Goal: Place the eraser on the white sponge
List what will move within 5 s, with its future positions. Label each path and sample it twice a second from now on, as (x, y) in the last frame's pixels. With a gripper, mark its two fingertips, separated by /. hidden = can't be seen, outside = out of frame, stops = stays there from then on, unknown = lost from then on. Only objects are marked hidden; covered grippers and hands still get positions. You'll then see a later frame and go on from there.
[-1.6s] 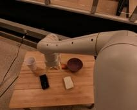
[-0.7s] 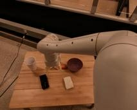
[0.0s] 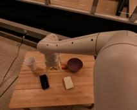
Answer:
robot's right gripper: (47, 72)/(61, 70) (47, 72)/(61, 70) (47, 72)/(61, 70) (47, 72)/(61, 70) (47, 73)/(61, 71) (44, 76)/(56, 71) (42, 79)/(53, 73) (40, 81)/(51, 75) (40, 82)/(50, 77) (39, 84)/(50, 79) (40, 84)/(48, 79)

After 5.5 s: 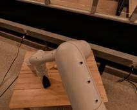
black eraser: (46, 81) (49, 78) (56, 77) (62, 77) (67, 79) (68, 80) stops
robot's right gripper: (44, 81)/(46, 80) (48, 78)/(49, 77) (55, 75)/(56, 75) (61, 76)/(62, 75) (66, 78)/(67, 78) (68, 80)/(69, 80) (64, 81)/(72, 79) (61, 81)/(75, 78) (61, 80)/(75, 77) (58, 79)/(71, 75) (51, 78)/(64, 72)

